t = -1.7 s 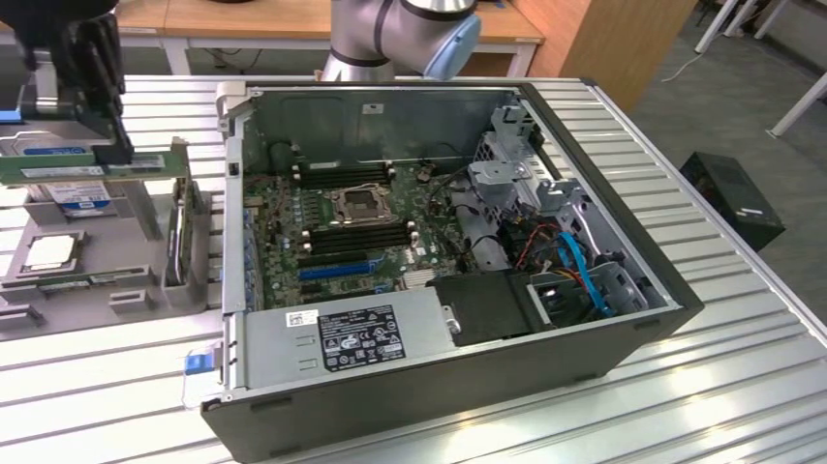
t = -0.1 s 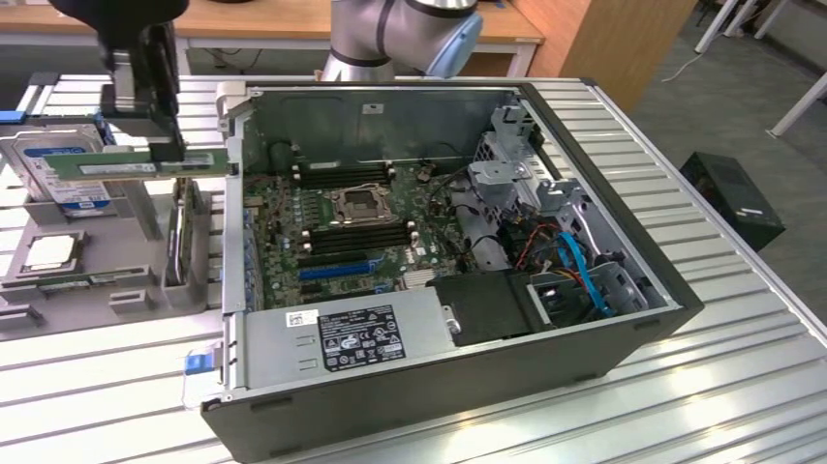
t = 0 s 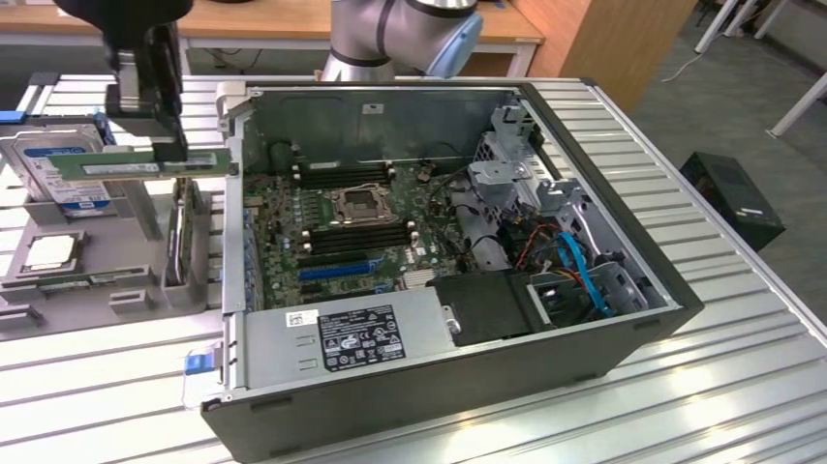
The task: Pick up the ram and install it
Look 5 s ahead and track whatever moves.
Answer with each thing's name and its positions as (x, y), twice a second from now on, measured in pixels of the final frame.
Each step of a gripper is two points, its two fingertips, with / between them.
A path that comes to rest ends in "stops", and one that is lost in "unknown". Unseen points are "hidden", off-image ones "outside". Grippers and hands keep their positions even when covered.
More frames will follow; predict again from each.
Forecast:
green RAM stick: (143, 164) (162, 163) (180, 162) (199, 161) (217, 160) (235, 160) (253, 159) (269, 158) (285, 157) (302, 156) (318, 155)
black robot gripper: (171, 161)/(172, 155) (187, 160)/(188, 154) (205, 159)/(206, 153) (223, 158)/(224, 152) (241, 157)/(242, 151) (259, 156)/(259, 151) (276, 155)/(276, 150) (293, 155)/(293, 150) (311, 154)/(311, 148) (329, 152)/(329, 147) (348, 151)/(348, 146)

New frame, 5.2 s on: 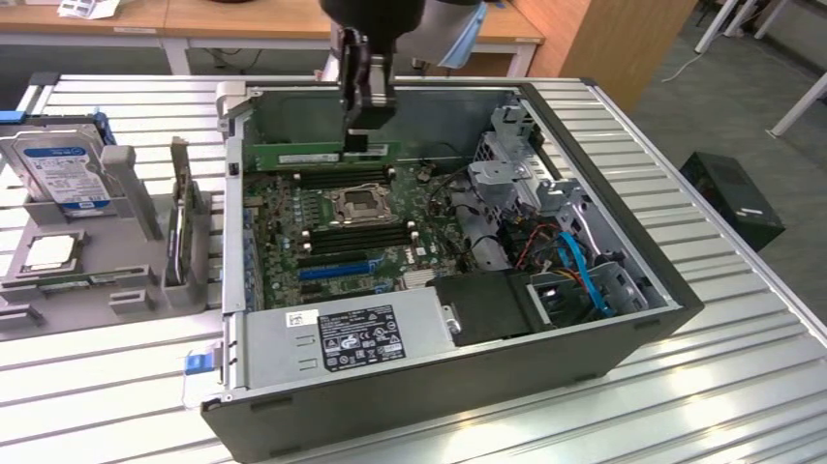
green RAM stick: (324, 155) (343, 153) (358, 152) (364, 152) (367, 153) (368, 158) (368, 164) (368, 171) (368, 178) stops
black robot gripper: (355, 151)/(355, 146) (374, 149)/(374, 144) (390, 148)/(389, 143) (396, 148)/(395, 143) (399, 149)/(398, 144) (399, 154)/(398, 149) (398, 161)/(397, 155) (396, 168)/(395, 162) (395, 174)/(394, 169) stops

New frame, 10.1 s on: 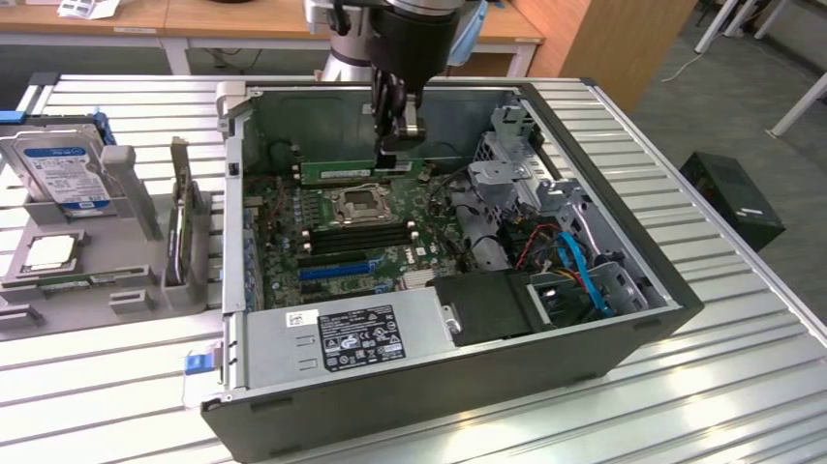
green RAM stick: (362, 170) (361, 176) (360, 182) (360, 188) (360, 191) (360, 195) stops
black robot gripper: (386, 168)/(385, 162) (385, 173)/(384, 168) (385, 179)/(383, 174) (384, 186)/(382, 180) (384, 189)/(382, 184) (383, 191)/(382, 187) stops

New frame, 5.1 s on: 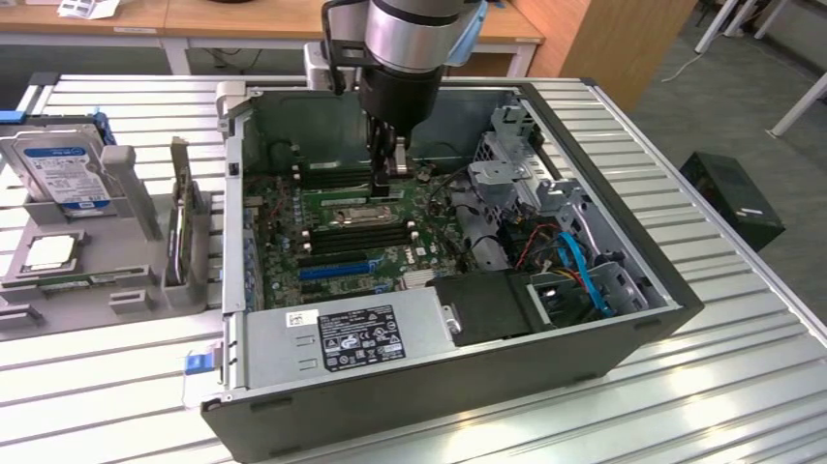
green RAM stick: (358, 200) (359, 199) (363, 198) (368, 199) (368, 200) (368, 204) (368, 208) (367, 212) (367, 215) stops
black robot gripper: (380, 196)/(379, 192) (382, 196)/(380, 192) (386, 195)/(384, 191) (390, 195)/(389, 191) (390, 198)/(389, 194) (390, 201)/(388, 197) (389, 206)/(387, 202) (388, 210)/(387, 207) (388, 214)/(386, 210) stops

